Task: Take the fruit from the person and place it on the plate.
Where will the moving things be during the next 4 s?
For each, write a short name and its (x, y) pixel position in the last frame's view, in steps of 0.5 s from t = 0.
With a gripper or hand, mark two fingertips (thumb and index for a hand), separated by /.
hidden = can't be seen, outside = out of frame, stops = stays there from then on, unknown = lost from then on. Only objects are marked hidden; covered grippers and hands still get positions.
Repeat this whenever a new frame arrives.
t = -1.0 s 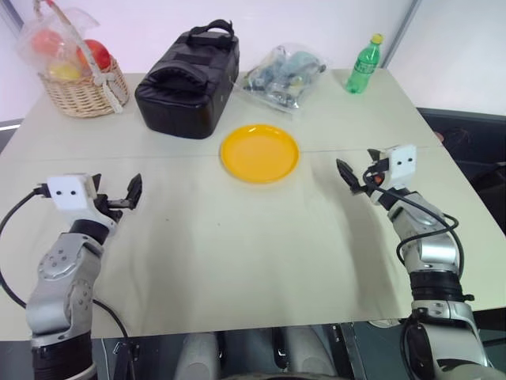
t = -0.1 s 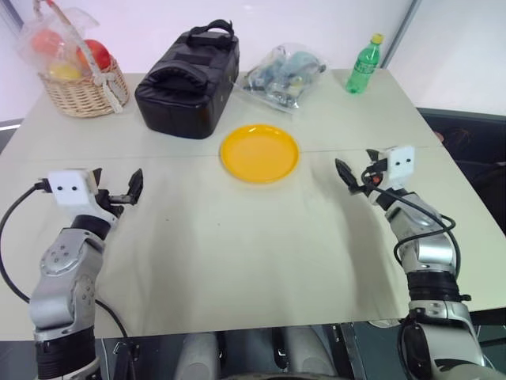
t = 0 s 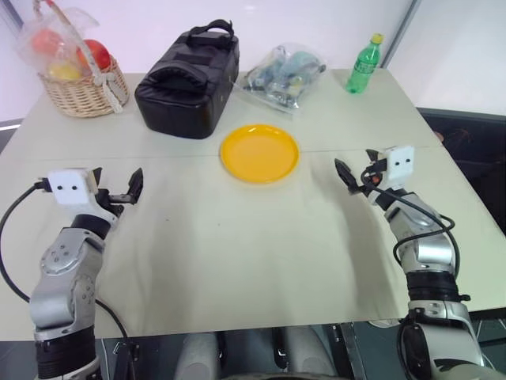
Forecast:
red-yellow apple: hidden (388, 93) (206, 109) (192, 112) (195, 117) (195, 120) (194, 125) (214, 143) (246, 147)
left gripper: (101, 167)/(142, 167) (101, 166)/(142, 166) (101, 165)/(141, 165) (104, 161)/(143, 164) (144, 133)/(178, 144) (173, 115)/(204, 130) (182, 119)/(214, 133) (202, 135)/(230, 151) (236, 135)/(259, 150)
right gripper: (334, 158)/(365, 149) (335, 158)/(366, 149) (335, 158)/(366, 149) (309, 177)/(329, 154) (294, 178)/(313, 153) (284, 177)/(304, 151) (283, 174)/(305, 149) (280, 177)/(303, 152) (281, 182)/(305, 159)
person's hand: outside (371, 85)/(368, 98) (201, 89)/(207, 111) (185, 93)/(195, 116) (187, 97)/(198, 119) (185, 100)/(199, 121) (213, 104)/(225, 124) (360, 126)/(360, 136) (429, 144)/(432, 153)

